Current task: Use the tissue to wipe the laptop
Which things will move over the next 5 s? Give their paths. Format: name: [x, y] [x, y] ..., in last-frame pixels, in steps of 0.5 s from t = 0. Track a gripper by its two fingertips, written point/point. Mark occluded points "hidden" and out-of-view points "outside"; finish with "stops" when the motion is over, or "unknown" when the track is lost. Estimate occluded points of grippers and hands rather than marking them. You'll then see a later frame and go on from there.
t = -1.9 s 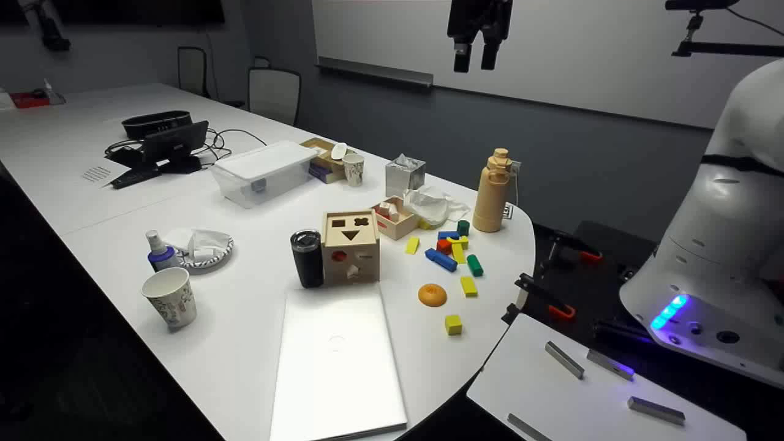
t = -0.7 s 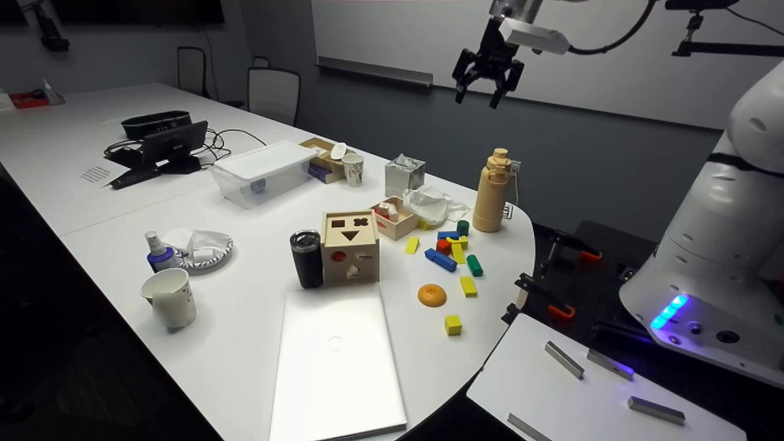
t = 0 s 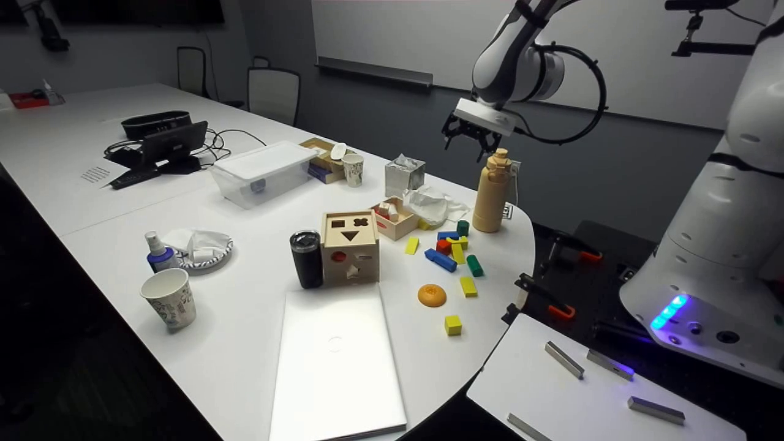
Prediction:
white tissue: [428, 206] [428, 206] [428, 206] [428, 206] [427, 207] [426, 207] [424, 204] [423, 195] [410, 174] [396, 186] [382, 217]
gripper: [477, 159]/[448, 148] [465, 165]/[439, 151] [455, 168]/[431, 154] [436, 180]/[416, 169] [436, 200]/[420, 190] [429, 212]/[419, 205] [423, 207]/[421, 205] [422, 194]/[422, 194] [412, 175]/[412, 175] [403, 183]/[402, 183] [390, 208]/[389, 208]

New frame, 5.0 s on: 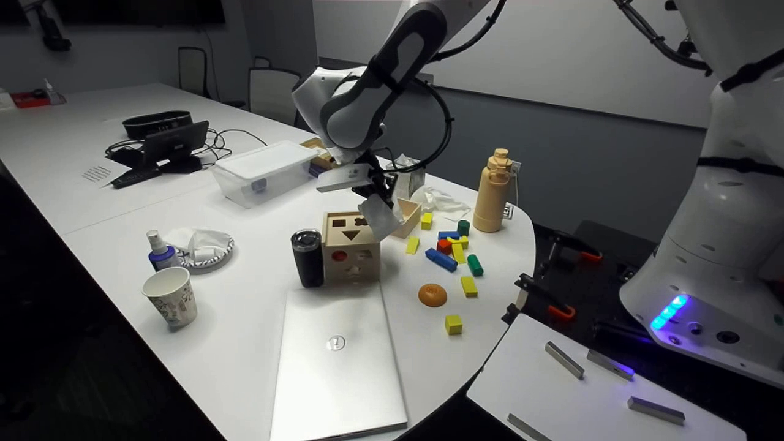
white tissue: [382, 217] [380, 220] [375, 229] [352, 274] [334, 326] [321, 325] [295, 338] [281, 375] [282, 390] [304, 395] [331, 396]
gripper: [390, 208]/[389, 208] [388, 209]/[387, 210] [382, 219]/[382, 219] [356, 263]/[355, 263] [338, 301]/[338, 301] [321, 306]/[321, 306] [291, 327]/[290, 327] [280, 364]/[279, 365] [285, 379]/[284, 380] [305, 390]/[304, 390] [344, 395]/[343, 395]

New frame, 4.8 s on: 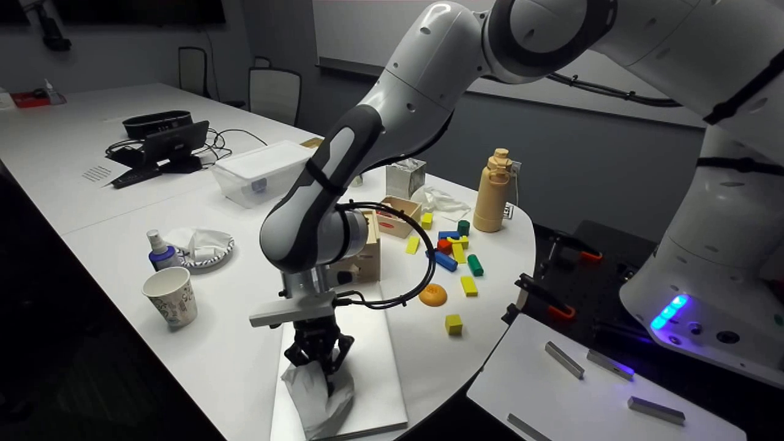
white tissue: [317, 398] [352, 394] [379, 372] [388, 338] [370, 309] [356, 310] [342, 312] [333, 315] [321, 328] [321, 325] [346, 297]
gripper: [328, 394]/[327, 394] [365, 392]/[364, 392] [389, 374]/[389, 374] [395, 335]/[394, 335] [372, 298]/[372, 298] [360, 301]/[359, 301] [341, 303]/[341, 303] [331, 309]/[331, 309] [316, 322]/[315, 322] [303, 344]/[302, 344] [343, 345]/[343, 346]

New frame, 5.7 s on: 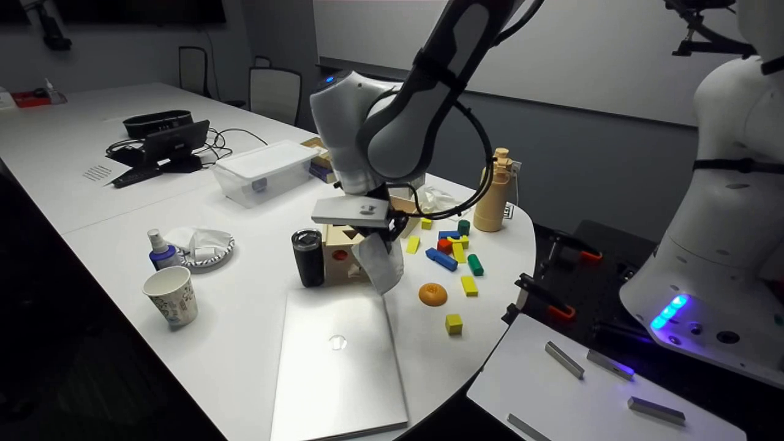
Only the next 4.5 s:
white tissue: [379, 260] [412, 185] [434, 154] [441, 142] [436, 143] [433, 158] [432, 172] [432, 188] [432, 194] [432, 195]
gripper: [385, 254]/[384, 254] [424, 171]/[423, 171] [446, 146]/[445, 146] [450, 137]/[450, 137] [442, 142]/[442, 142] [438, 158]/[438, 158] [438, 173]/[438, 173] [438, 176]/[435, 175] [442, 171]/[428, 166] [425, 159]/[402, 153]

